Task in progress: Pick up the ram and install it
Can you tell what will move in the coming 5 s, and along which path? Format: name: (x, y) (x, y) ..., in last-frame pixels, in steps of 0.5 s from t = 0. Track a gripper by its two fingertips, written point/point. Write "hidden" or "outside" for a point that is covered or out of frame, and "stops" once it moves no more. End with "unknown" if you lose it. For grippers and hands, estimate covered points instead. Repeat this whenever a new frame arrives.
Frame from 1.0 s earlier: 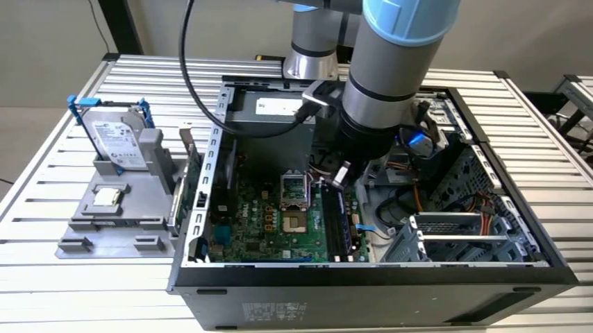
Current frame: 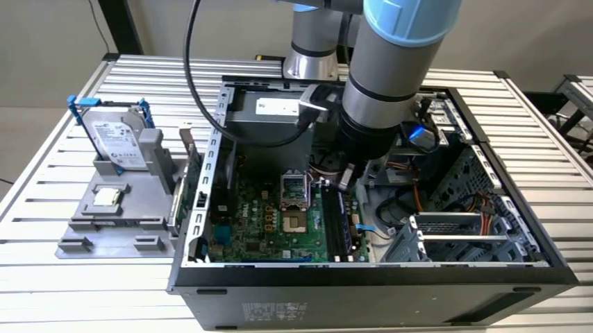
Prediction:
gripper: (344, 189)/(344, 189) (343, 189)/(343, 189) (342, 189)/(342, 189) (342, 189)/(342, 189) (341, 189)/(341, 189) (342, 190)/(342, 190) (342, 190)/(342, 190) (342, 190)/(342, 190) (344, 193)/(344, 193) (345, 195)/(345, 195) (346, 201)/(346, 201)

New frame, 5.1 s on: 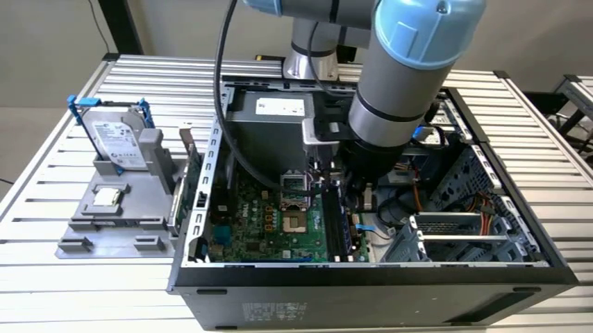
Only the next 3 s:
gripper: (346, 203)/(346, 203) (347, 211)/(347, 211) (347, 213)/(347, 213) (346, 216)/(346, 216) (346, 216)/(346, 216) (348, 209)/(348, 209) (351, 201)/(351, 201)

